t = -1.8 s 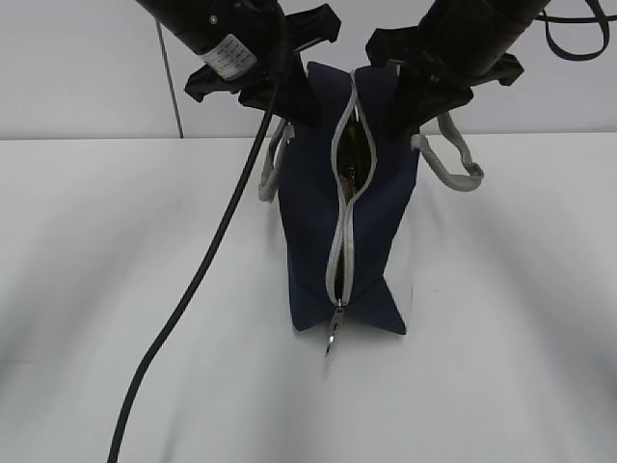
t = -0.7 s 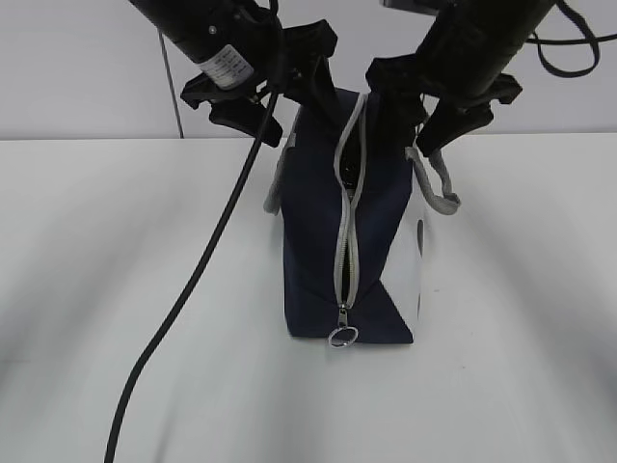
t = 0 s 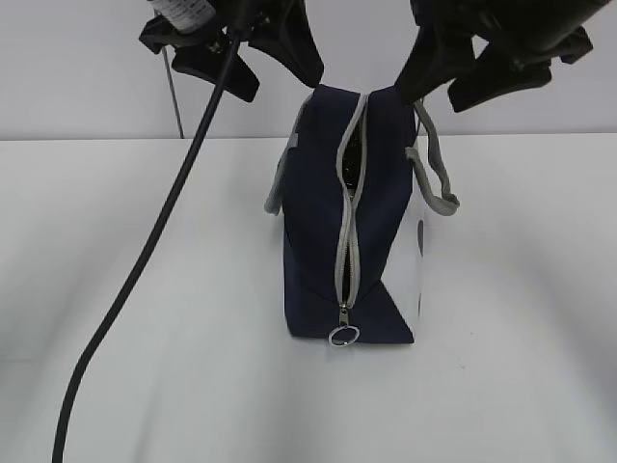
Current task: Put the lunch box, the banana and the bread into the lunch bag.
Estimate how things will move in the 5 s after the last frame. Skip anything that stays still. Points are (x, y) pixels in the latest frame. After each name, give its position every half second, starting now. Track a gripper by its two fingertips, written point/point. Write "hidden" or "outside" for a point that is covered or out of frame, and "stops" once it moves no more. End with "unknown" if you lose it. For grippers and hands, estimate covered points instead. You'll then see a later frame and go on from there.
robot's left gripper: (262, 91)/(309, 79) (210, 130)/(260, 122) (172, 167)/(221, 170) (165, 209)/(208, 218) (164, 205)/(206, 214) (164, 205)/(206, 214) (161, 209)/(203, 219) (162, 210)/(202, 220) (161, 211)/(201, 221) (158, 221)/(197, 231) (158, 221)/(196, 231)
robot's right gripper: (403, 94)/(447, 101) (435, 179)/(476, 174) (411, 301)/(443, 279) (411, 335)/(431, 312) (401, 346)/(422, 330) (365, 405)/(381, 366) (346, 374)/(361, 340) (349, 362)/(364, 328) (350, 377)/(364, 343) (346, 358)/(360, 325) (330, 360)/(342, 325)

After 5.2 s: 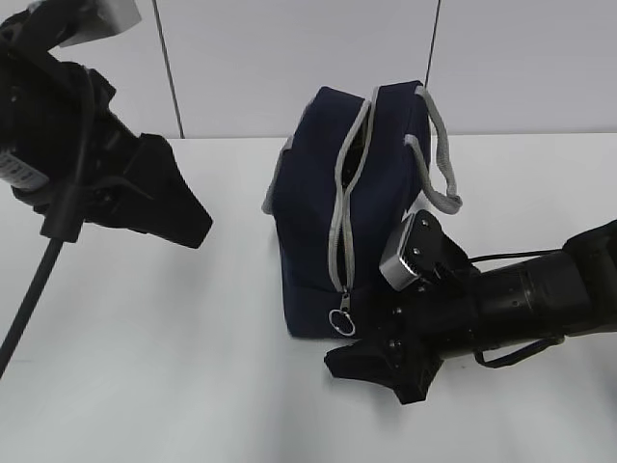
navy lunch bag with gray zipper: (349, 209) (351, 209) (351, 210) (352, 210) (352, 210) (352, 209) (353, 205) (354, 200) (353, 191) (352, 188) (350, 197)
robot's left gripper: (158, 221)/(197, 231) (158, 221)/(197, 231) (158, 221)/(196, 231) (157, 223)/(195, 232) (157, 224)/(195, 233) (157, 224)/(195, 234) (157, 224)/(195, 234) (157, 224)/(195, 234) (158, 224)/(195, 233) (163, 216)/(198, 229) (239, 184)/(266, 205)
robot's right gripper: (332, 360)/(344, 326) (344, 348)/(355, 326) (347, 343)/(353, 330) (351, 338)/(351, 338) (361, 345)/(361, 345) (369, 311)/(369, 311) (365, 262)/(365, 262) (354, 199)/(354, 199) (351, 145)/(351, 145) (348, 101)/(348, 101) (357, 134)/(357, 134)

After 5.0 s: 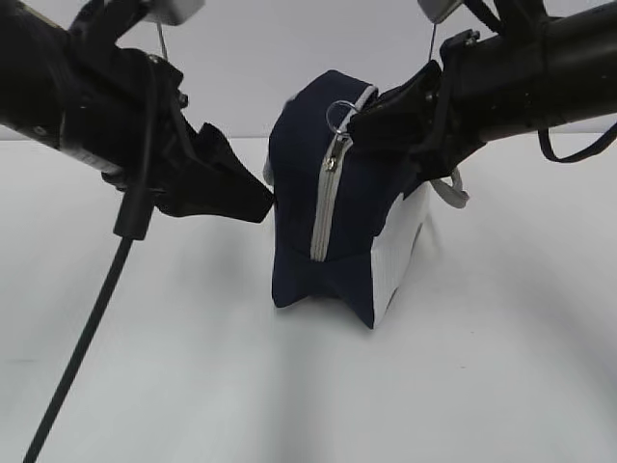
robot's left gripper: (236, 185)/(263, 205) (266, 164)/(292, 187) (261, 195)/(288, 216) (229, 184)/(261, 202) (248, 206)/(270, 214) (239, 181)/(251, 185) (251, 205)/(261, 209) (263, 208)/(272, 213) (264, 211)/(277, 220) (276, 203)/(288, 208) (293, 218)/(294, 218)
robot's right gripper: (357, 132)/(357, 132) (353, 155)/(353, 155) (351, 154)/(351, 154) (351, 154)/(351, 154) (351, 154)/(351, 154) (350, 154)/(350, 154) (349, 155)/(349, 155) (346, 150)/(346, 150) stops

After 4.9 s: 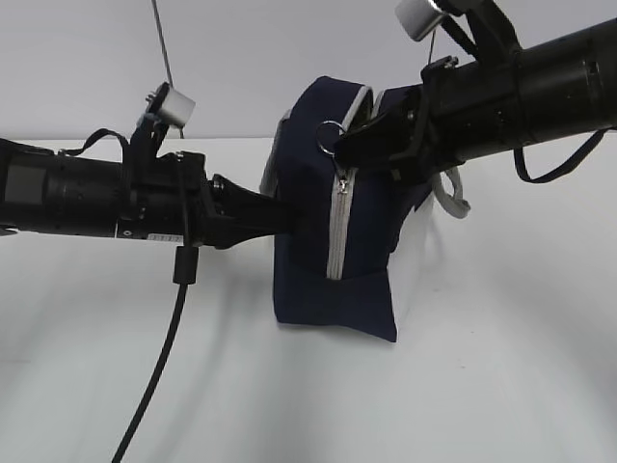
navy lunch bag with gray zipper: (352, 206) (351, 208) (353, 212) (355, 218) (357, 223) (355, 224) (355, 232) (358, 242) (362, 252) (359, 247) (351, 249)
robot's left gripper: (294, 216)/(297, 218) (299, 221)/(299, 221) (314, 240)/(314, 240) (312, 259)/(312, 259) (312, 269)/(312, 269) (311, 285)/(311, 285) (309, 308)/(309, 308) (307, 328)/(307, 328) (312, 342)/(312, 342) (266, 263)/(283, 247) (231, 154)/(250, 121)
robot's right gripper: (343, 151)/(343, 151) (339, 134)/(339, 134) (345, 104)/(345, 104) (352, 69)/(352, 69) (356, 82)/(356, 82) (352, 66)/(352, 66) (345, 69)/(345, 69) (356, 75)/(356, 75) (359, 92)/(359, 92) stops

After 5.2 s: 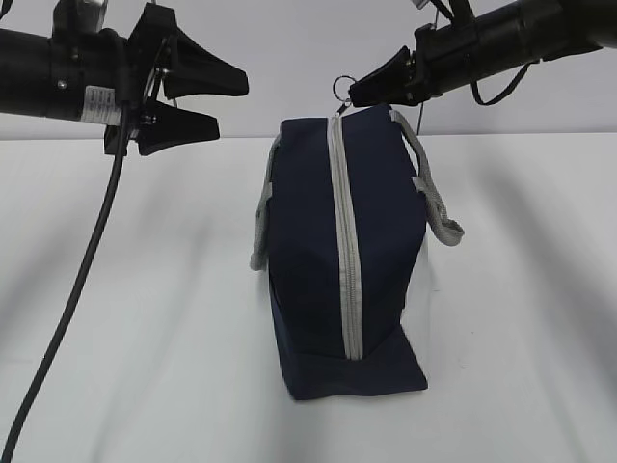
navy lunch bag with gray zipper: (349, 250) (349, 250) (349, 250) (350, 249) (350, 248) (350, 250) (350, 251) (353, 251) (357, 249) (362, 245) (357, 247)
robot's left gripper: (224, 127)/(244, 91) (254, 129)/(273, 97) (284, 141)/(305, 113) (304, 132)/(305, 131) (310, 126)/(310, 125) (310, 129)/(311, 128) (310, 133)/(310, 132) (315, 128)/(315, 127) (321, 117)/(321, 116) (323, 108)/(324, 107) (314, 122)/(331, 100)
robot's right gripper: (360, 95)/(360, 95) (361, 97)/(361, 97) (366, 109)/(366, 109) (366, 110)/(366, 110) (365, 122)/(365, 122) (359, 105)/(359, 105) (357, 101)/(357, 101) (366, 120)/(366, 120) (370, 131)/(370, 131) (379, 143)/(379, 143) (363, 126)/(374, 114)

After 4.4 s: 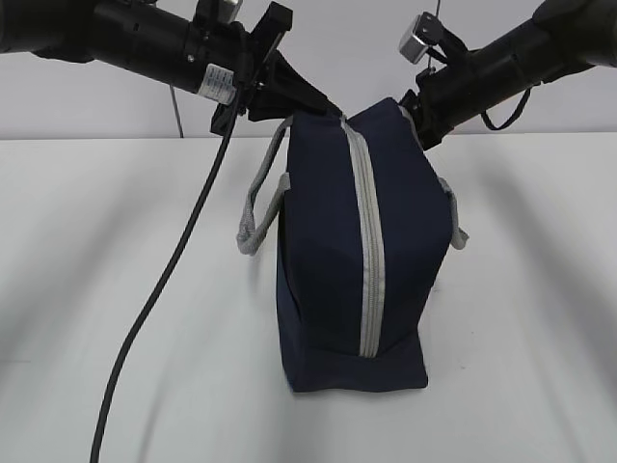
navy lunch bag with gray zipper: (362, 245) (358, 247) (353, 248) stops
robot's left gripper: (324, 107)/(324, 107) (317, 118)/(329, 102) (276, 122)/(304, 92) (187, 129)/(229, 114) (123, 109)/(174, 111) (52, 141)/(111, 142) outside outside outside outside outside
robot's right gripper: (379, 143)/(379, 143) (366, 129)/(373, 118) (388, 94)/(405, 103) (441, 79)/(471, 100) (468, 61)/(510, 79) (545, 138)/(600, 150) outside outside outside outside outside

